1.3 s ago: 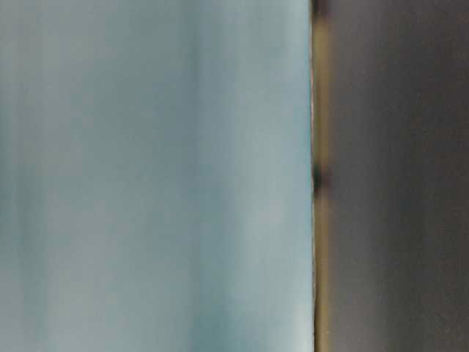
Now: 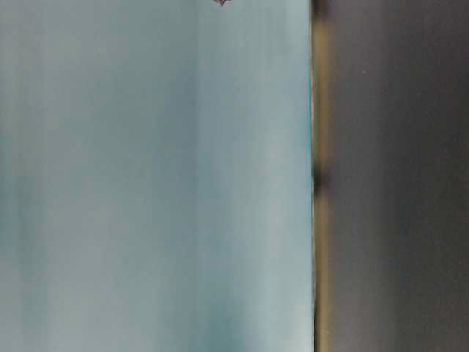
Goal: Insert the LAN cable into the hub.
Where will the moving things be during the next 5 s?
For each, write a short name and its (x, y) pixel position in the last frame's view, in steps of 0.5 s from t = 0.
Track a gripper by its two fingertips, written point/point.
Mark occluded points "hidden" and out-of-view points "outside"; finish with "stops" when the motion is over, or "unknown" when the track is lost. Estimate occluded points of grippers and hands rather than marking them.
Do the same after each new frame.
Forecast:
grey USB hub: hidden hidden hidden hidden hidden hidden (392, 303) (381, 295) (387, 299) (399, 306) (399, 309)
left gripper: outside (333, 337)/(363, 351) (418, 311)/(443, 328) (463, 302)/(468, 317) (468, 295)/(468, 307) (435, 285)/(449, 294) (372, 275)/(408, 285) (360, 266)/(396, 273) (366, 270)/(403, 278) (379, 278)/(416, 288) (381, 280)/(419, 291)
right gripper: (221, 4)/(242, 0) (221, 7)/(243, 0) (219, 9)/(243, 0) (219, 9)/(243, 0) (229, 8)/(253, 0) (291, 30)/(317, 18) (390, 73)/(423, 55) (463, 106)/(467, 90) (468, 115)/(468, 100) (468, 102)/(468, 91) (441, 99)/(446, 93)

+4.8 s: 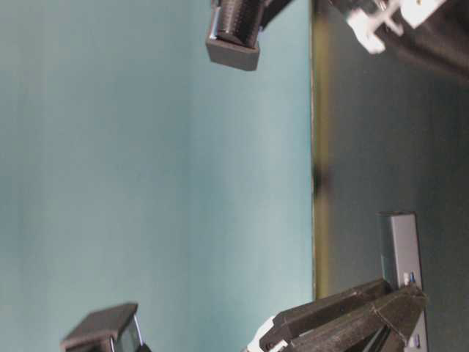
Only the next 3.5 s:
grey USB hub: (407, 312) (384, 304) (375, 301) (383, 293) (383, 292) (387, 291) (395, 282) (391, 270)
blue LAN cable: hidden (395, 75) (390, 88) (385, 94) (391, 92) (398, 92) (409, 90) (430, 84)
left gripper: (388, 284)/(426, 295) (366, 271)/(404, 282) (355, 265)/(390, 273) (364, 255)/(400, 265) (364, 253)/(401, 264) (368, 252)/(405, 263) (378, 242)/(415, 253) (381, 228)/(416, 239)
right gripper: (468, 92)/(468, 84) (382, 114)/(400, 112) (377, 139)/(395, 138) (370, 152)/(386, 150) (378, 150)/(395, 148) (384, 152)/(401, 150) (393, 150)/(410, 147) (412, 139)/(429, 135)

